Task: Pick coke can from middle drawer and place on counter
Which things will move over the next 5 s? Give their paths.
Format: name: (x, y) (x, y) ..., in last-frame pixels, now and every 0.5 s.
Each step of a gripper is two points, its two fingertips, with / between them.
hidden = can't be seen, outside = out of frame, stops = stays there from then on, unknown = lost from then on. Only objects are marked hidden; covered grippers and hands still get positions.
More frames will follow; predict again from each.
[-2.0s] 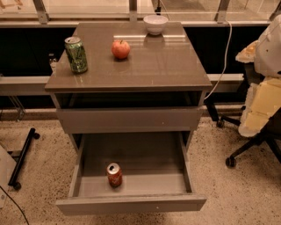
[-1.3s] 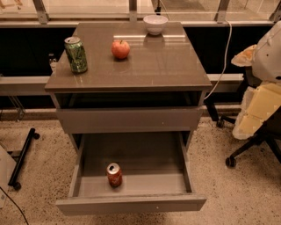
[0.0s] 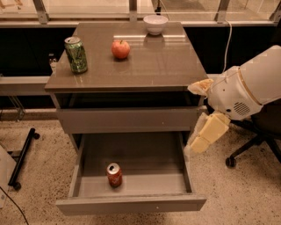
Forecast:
white robot gripper with yellow fingers: (187, 154)/(188, 88) (174, 159)/(181, 96) (154, 166)/(165, 109) (142, 168)/(154, 116) (136, 169)/(149, 121) (128, 175)/(141, 129) (119, 181)/(133, 136) (111, 182)/(129, 142) (107, 181)/(126, 146) (105, 183)/(124, 151) (104, 185)/(122, 156)

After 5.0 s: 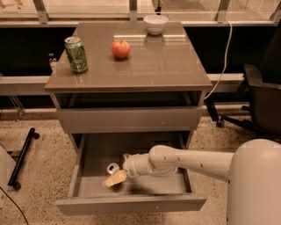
red coke can: (115, 175) (115, 175) (116, 175) (121, 166) (125, 159) (126, 157) (127, 156) (132, 154) (136, 152) (140, 143) (144, 121)
white robot gripper with yellow fingers: (104, 185)/(122, 156) (105, 182)/(120, 162) (110, 178)/(119, 166) (115, 168)/(125, 157) (119, 161)/(130, 149) (121, 158)/(131, 146) (122, 156)/(133, 144) (127, 155)/(137, 141) (131, 154)/(142, 138) (135, 145)/(146, 129) (137, 123)/(149, 106)

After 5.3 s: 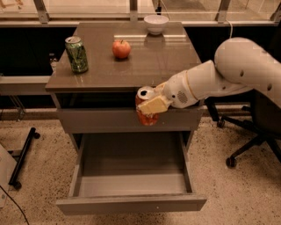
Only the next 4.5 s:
red coke can: (147, 106) (148, 85) (148, 85) (146, 79) (147, 74) (148, 70) (148, 68) (148, 66) (150, 65) (153, 65)
white robot gripper with yellow fingers: (138, 108)/(151, 91) (138, 86)/(152, 69) (137, 86)/(152, 69) (136, 78)/(151, 64) (137, 72)/(151, 60) (138, 68)/(153, 57) (138, 66)/(153, 55) (138, 64)/(153, 54) (141, 63)/(155, 54) (144, 62)/(157, 53)

